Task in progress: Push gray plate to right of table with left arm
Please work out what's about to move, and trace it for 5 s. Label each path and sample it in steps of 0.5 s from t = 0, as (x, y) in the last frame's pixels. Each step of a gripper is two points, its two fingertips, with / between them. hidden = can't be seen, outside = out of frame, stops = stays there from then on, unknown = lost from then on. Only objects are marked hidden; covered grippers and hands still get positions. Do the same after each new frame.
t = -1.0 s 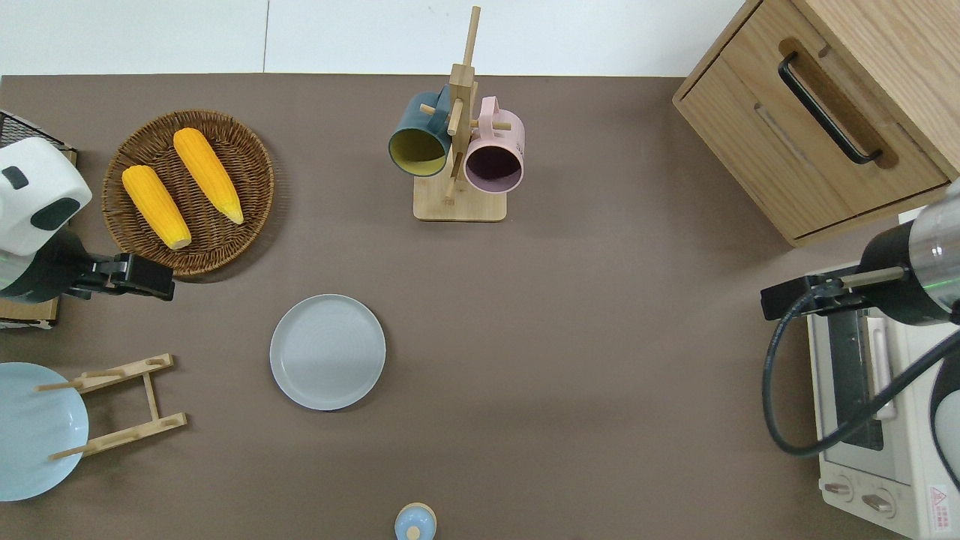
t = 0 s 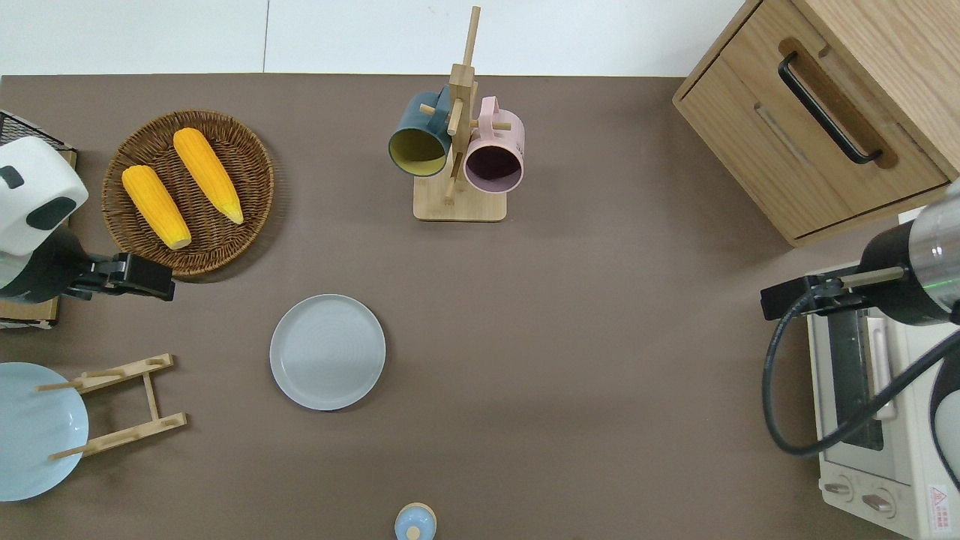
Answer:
gray plate: (327, 351) (327, 351) (327, 351) (327, 351) (327, 351) (327, 351) (327, 351) (343, 353) (366, 357) (435, 352) (480, 347)
robot's left gripper: (168, 293)/(91, 293) (169, 319)/(92, 320) (210, 336)/(139, 339) (253, 348)/(189, 351) (273, 360)/(216, 363) (290, 359)/(236, 361) (289, 360)/(251, 361) (274, 359)/(272, 359) (307, 361)/(305, 361) (378, 361)/(376, 362) (435, 359)/(433, 359)

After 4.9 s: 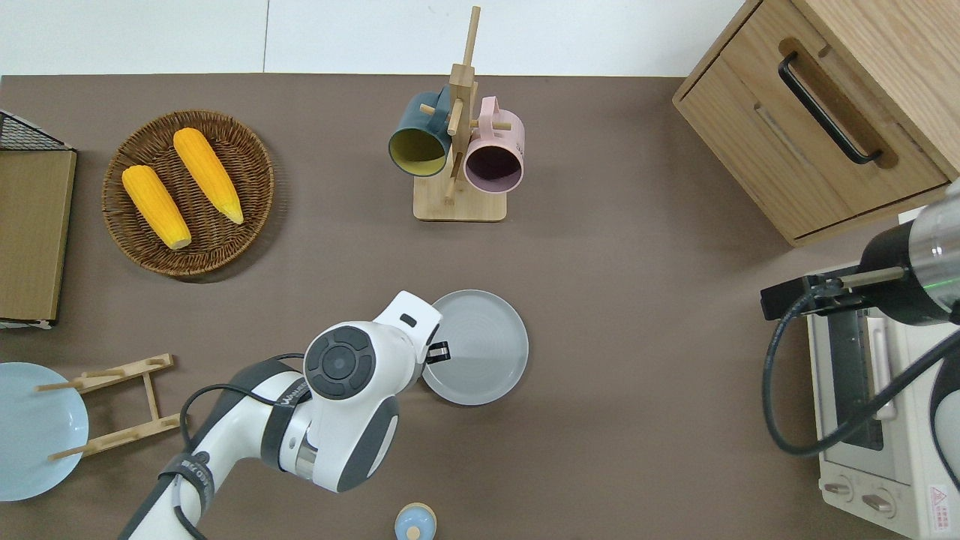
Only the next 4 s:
gray plate: (471, 347) (536, 354) (559, 356) (580, 358) (590, 359) stops
robot's left gripper: (427, 358)/(425, 359) (486, 367)/(484, 368) (531, 376)/(529, 376) (537, 373)/(533, 374) (543, 363)/(501, 375) (488, 345)/(429, 357) (377, 338)/(311, 345) (262, 329)/(191, 330) (155, 319)/(78, 318)

